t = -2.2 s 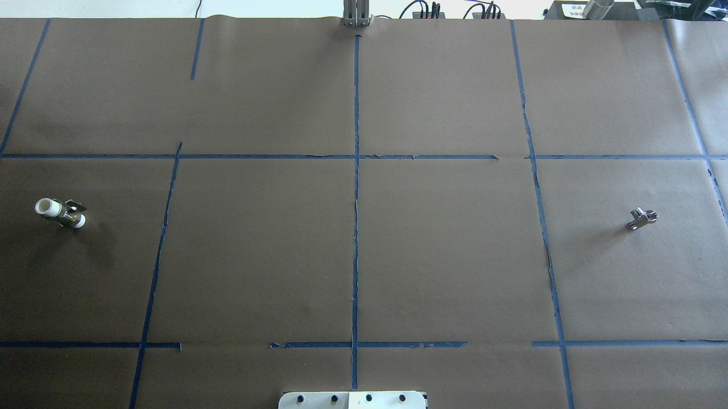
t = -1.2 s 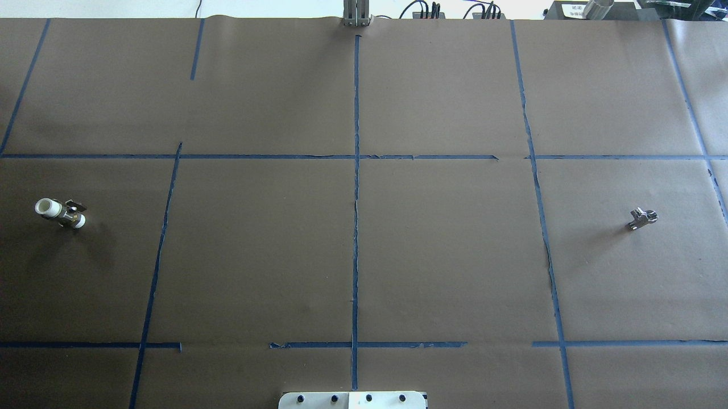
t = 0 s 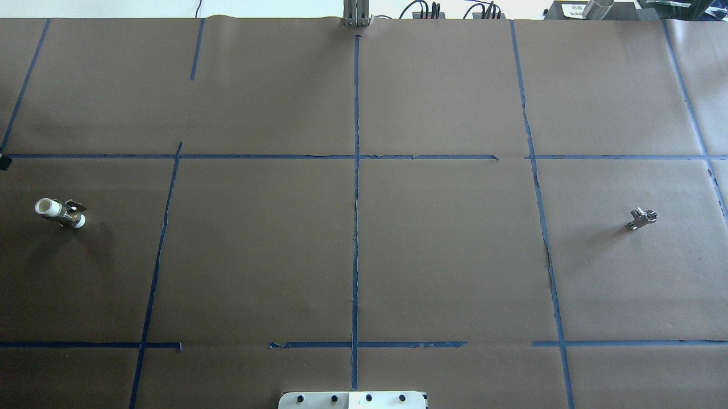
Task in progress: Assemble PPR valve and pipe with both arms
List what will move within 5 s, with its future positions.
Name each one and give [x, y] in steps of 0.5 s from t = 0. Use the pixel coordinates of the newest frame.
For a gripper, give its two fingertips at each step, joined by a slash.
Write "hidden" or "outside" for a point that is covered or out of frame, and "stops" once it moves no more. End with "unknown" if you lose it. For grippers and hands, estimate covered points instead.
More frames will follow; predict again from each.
white PPR valve with metal handle: [61, 214] [61, 214] [61, 214] [61, 214] [61, 214] [61, 214] [84, 201] [106, 189] [154, 184] [260, 199] [341, 207]
robot's left gripper: outside/[8, 164] outside/[44, 194] [16, 199]/[58, 206] [19, 203]/[62, 209] [25, 201]/[67, 208] [39, 205]/[66, 209] [47, 205]/[63, 207] [69, 188]/[85, 190] [136, 173]/[153, 174] [250, 191]/[267, 190] [335, 200]/[353, 198]

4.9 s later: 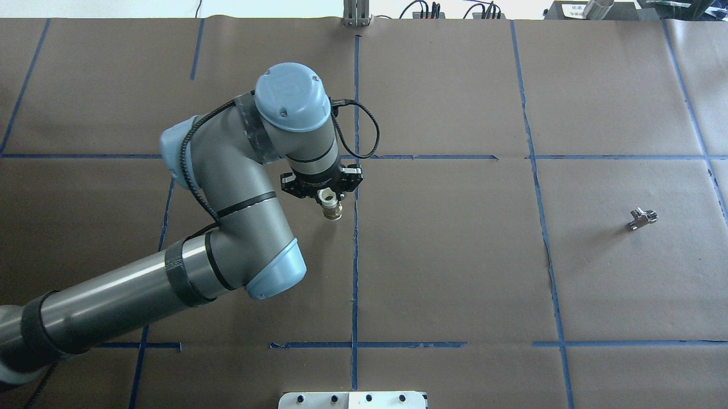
white PPR valve with metal handle: [330, 204] [358, 212] stops
robot's left gripper: [319, 198]/[337, 196] [350, 207]/[367, 204] [349, 208]/[366, 206] [349, 208]/[365, 206] [348, 209]/[365, 207] [346, 209]/[365, 207] [335, 205]/[376, 200] [308, 202]/[354, 200] [181, 181]/[226, 192] outside/[34, 172] outside

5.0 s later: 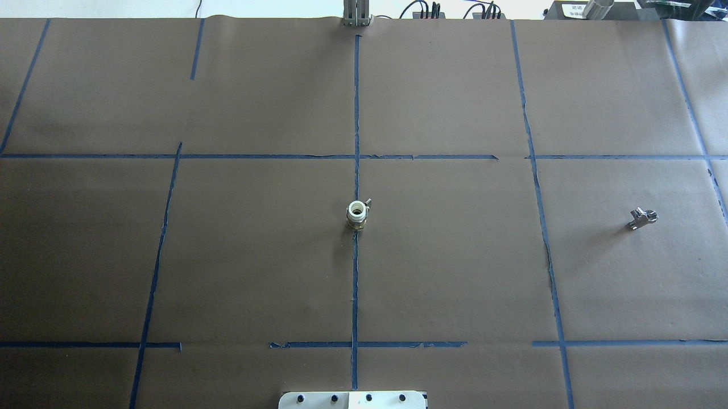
small chrome pipe fitting: [643, 218] [643, 218] [643, 218] [643, 218] [643, 218] [640, 219] [637, 213] [565, 199] [491, 185] [421, 178] [364, 188]
robot's right gripper: outside [696, 176]/outside [641, 195]/[681, 192] [632, 215]/[671, 209] [627, 223]/[663, 217] [631, 224]/[652, 220] [630, 219]/[641, 217] [574, 184]/[586, 184] [490, 173]/[503, 175] [407, 179]/[420, 184] [354, 184]/[366, 191]

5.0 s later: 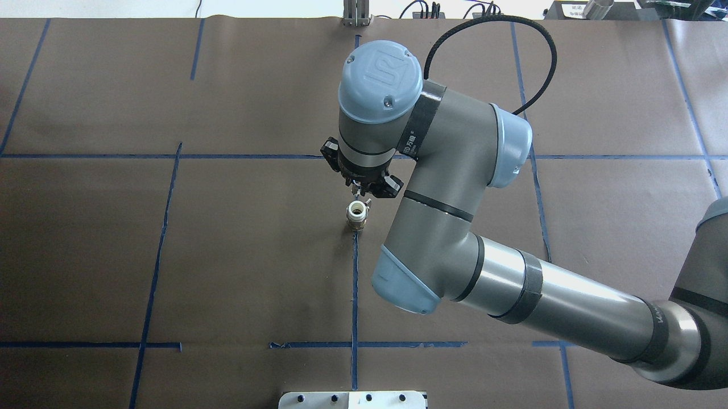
small chrome pipe fitting: [361, 189] [361, 194] [360, 198] [358, 203] stops
robot's right gripper: [353, 184]/[365, 191] [352, 192]/[366, 196] [353, 196]/[367, 195] [350, 205]/[364, 202] [348, 209]/[362, 206] [350, 206]/[363, 204] [352, 207]/[365, 204] [350, 208]/[364, 205] [350, 212]/[364, 209] [347, 212]/[360, 209] [338, 212]/[370, 206]

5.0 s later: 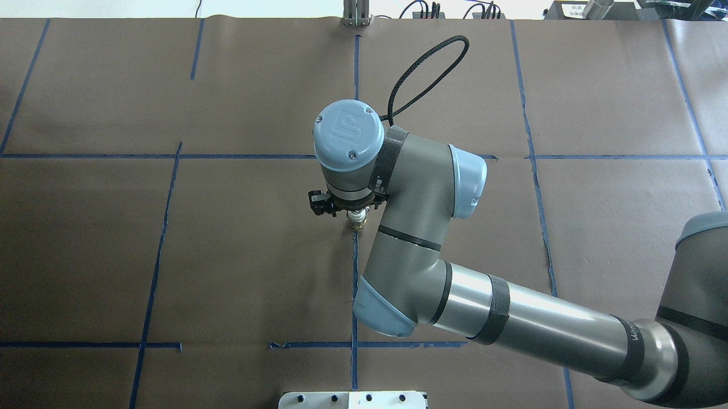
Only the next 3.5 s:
robot's right gripper: [337, 211]/[372, 205] [339, 184]/[385, 177] [403, 130]/[449, 124] [520, 108]/[559, 96] [670, 127]/[701, 110] outside outside outside

